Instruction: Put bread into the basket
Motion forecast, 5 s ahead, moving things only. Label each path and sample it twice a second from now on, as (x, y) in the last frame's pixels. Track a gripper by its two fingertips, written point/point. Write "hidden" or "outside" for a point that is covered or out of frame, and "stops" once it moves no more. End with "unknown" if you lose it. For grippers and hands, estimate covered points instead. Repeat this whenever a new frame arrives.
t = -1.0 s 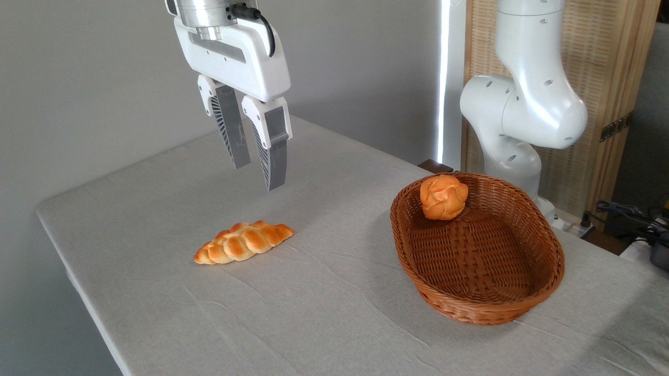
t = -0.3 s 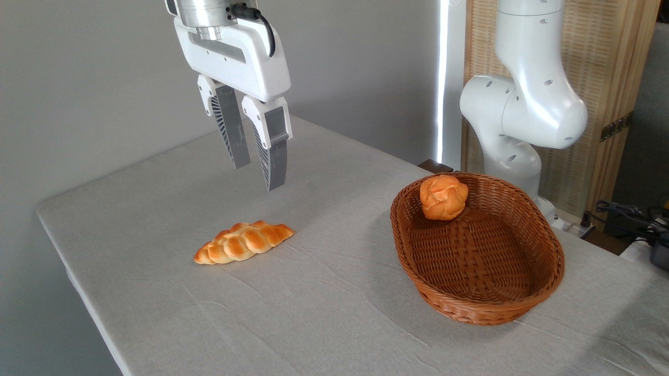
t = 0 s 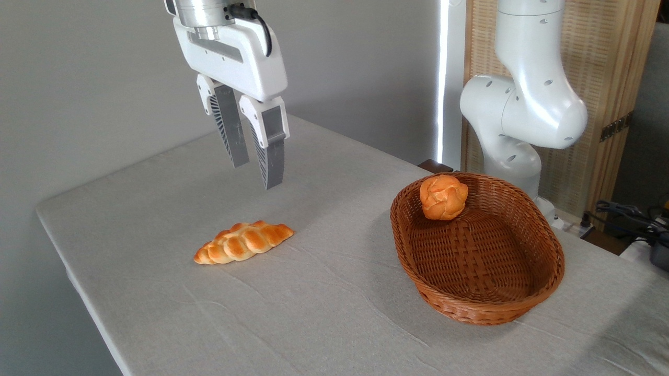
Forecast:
braided bread loaf: (243, 242) (243, 242) (243, 242) (243, 242) (243, 242) (243, 242) (243, 242) (239, 239) (291, 197) (394, 200) (449, 214)
white gripper with gray fingers: (241, 165)/(274, 187) (221, 168)/(247, 191) (230, 211)/(244, 230) (233, 222)/(246, 241) (236, 234)/(249, 252) (239, 238)/(250, 252) (239, 238)/(250, 252) (240, 237)/(245, 242) (290, 196)/(294, 200) (391, 200)/(394, 205) (448, 213)/(451, 220)

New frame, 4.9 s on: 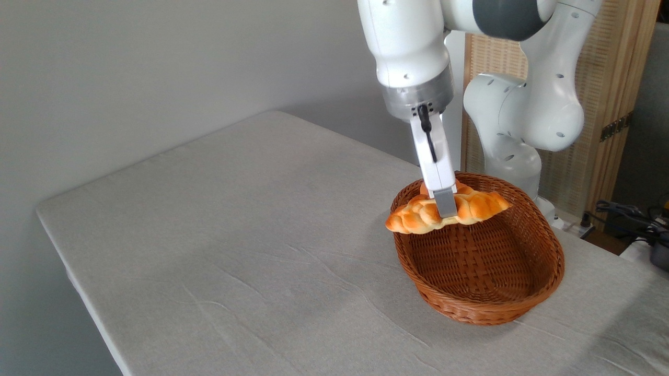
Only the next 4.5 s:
braided bread loaf: (446, 211) (462, 225) (478, 234) (477, 239) (476, 253) stops
white gripper with gray fingers: (445, 210)/(448, 216) (460, 226)/(463, 232) (475, 234)/(479, 241) (464, 227)/(473, 244) (434, 203)/(445, 229) (321, 153)/(346, 180) (258, 149)/(291, 173) (245, 154)/(278, 179) (250, 164)/(285, 187) (249, 164)/(285, 187)

